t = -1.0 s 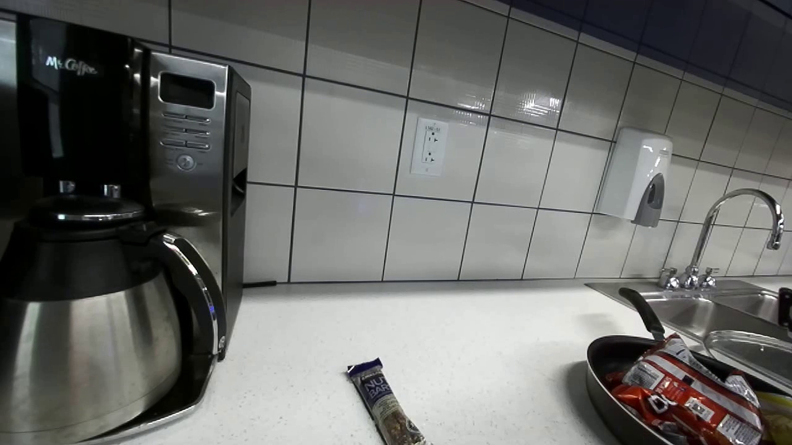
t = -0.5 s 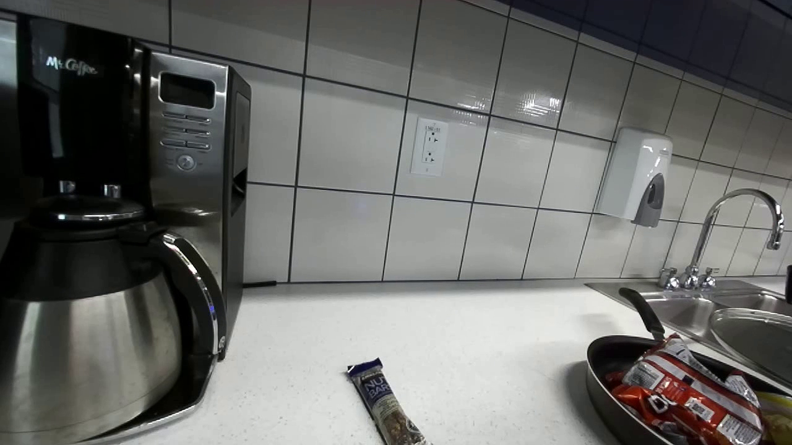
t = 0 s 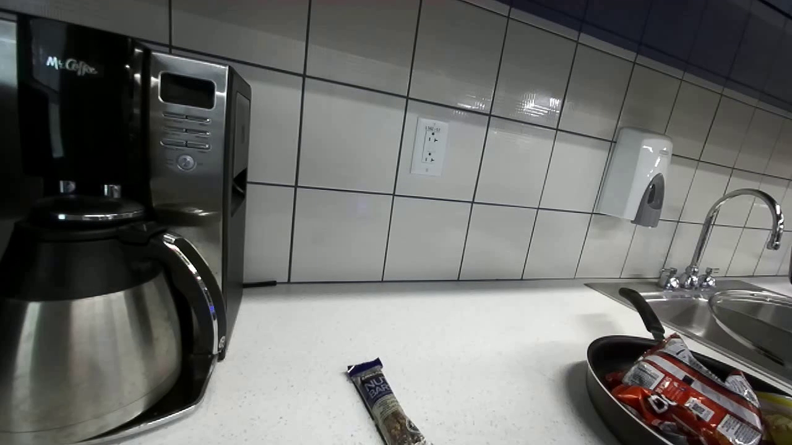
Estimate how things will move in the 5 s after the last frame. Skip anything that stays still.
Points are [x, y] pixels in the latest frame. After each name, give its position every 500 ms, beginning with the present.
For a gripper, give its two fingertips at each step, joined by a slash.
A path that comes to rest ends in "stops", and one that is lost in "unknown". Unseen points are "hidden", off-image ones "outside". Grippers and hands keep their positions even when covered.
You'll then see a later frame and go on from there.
glass lid with black knob: [788, 331] [775, 323] [761, 326] [747, 329] [736, 343] [736, 358] [741, 370] [744, 379] [747, 388] [745, 396] [744, 399]
gripper: outside outside/[791, 295] outside/[766, 290] outside/[744, 294] [783, 319]/[727, 306] [783, 335]/[728, 324] outside/[738, 338] outside/[746, 349] outside/[745, 355] outside/[743, 368] outside/[741, 376]

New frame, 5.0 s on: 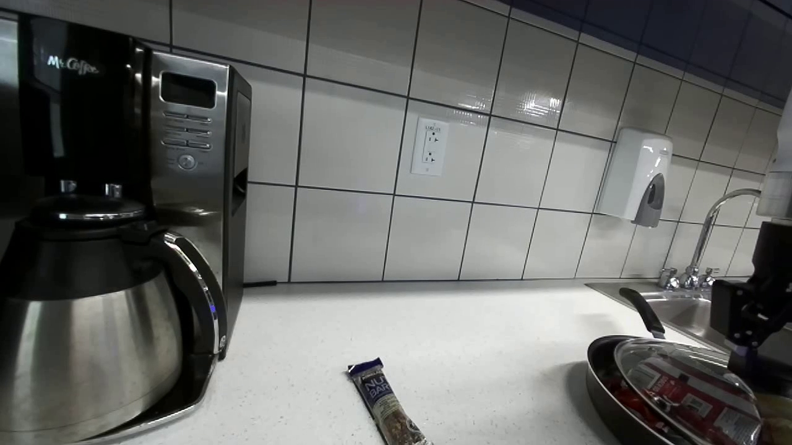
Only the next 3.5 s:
glass lid with black knob: [744, 399] [733, 397] [727, 396] [721, 395] stops
gripper: outside/[741, 376] [778, 375]/[724, 368] [768, 376]/[715, 371] [755, 372]/[705, 368] [754, 372]/[704, 368] [761, 358]/[688, 353] [758, 336]/[686, 330] [764, 309]/[691, 302]

